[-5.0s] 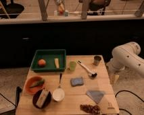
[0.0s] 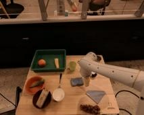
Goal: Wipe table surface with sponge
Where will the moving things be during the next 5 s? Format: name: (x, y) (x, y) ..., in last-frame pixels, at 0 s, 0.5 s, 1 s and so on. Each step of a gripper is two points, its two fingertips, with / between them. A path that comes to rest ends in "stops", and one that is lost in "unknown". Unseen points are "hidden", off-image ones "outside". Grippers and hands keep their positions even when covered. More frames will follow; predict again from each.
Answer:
robot's right gripper: (87, 86)/(81, 73) (85, 86)/(80, 74) (84, 87)/(79, 74) (83, 87)/(78, 74) (82, 87)/(78, 75) (82, 87)/(78, 76) (81, 85)/(78, 78) (79, 83)/(79, 81) stops

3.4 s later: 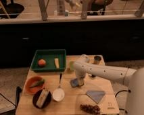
blue sponge: (77, 83) (77, 83) (77, 83) (77, 83) (77, 83) (77, 83) (77, 83) (76, 83) (76, 83) (76, 83) (75, 86)
robot's right gripper: (80, 83)/(78, 80) (79, 82)/(79, 82) (79, 82)/(78, 82) (79, 82)/(79, 82) (79, 82)/(79, 81) (80, 82)/(79, 81) (80, 81)/(79, 81) (80, 81)/(79, 80) (80, 81)/(79, 80) (78, 81)/(77, 80) (74, 83)/(73, 83)

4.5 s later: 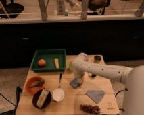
blue sponge: (76, 83) (75, 86) (79, 86) (79, 81) (71, 83) (72, 86) (79, 86) (79, 81) (71, 83) (74, 87) (76, 85)
robot's right gripper: (78, 81)/(77, 80) (74, 83)/(73, 83) (82, 84)/(81, 83) (81, 78)/(81, 77) (72, 80)/(71, 79) (73, 84)/(72, 84) (83, 82)/(82, 82) (81, 78)/(80, 77) (72, 80)/(71, 79) (75, 84)/(74, 84) (83, 83)/(82, 82)

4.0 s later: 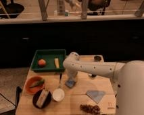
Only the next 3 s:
blue sponge: (71, 83) (74, 87) (76, 85) (78, 82) (79, 82) (79, 83) (80, 83)
robot's right gripper: (72, 80)/(71, 79) (75, 84)/(74, 84) (83, 83)/(82, 82) (79, 79)/(78, 79) (77, 81)/(76, 81) (80, 81)/(79, 81) (81, 80)/(80, 79)

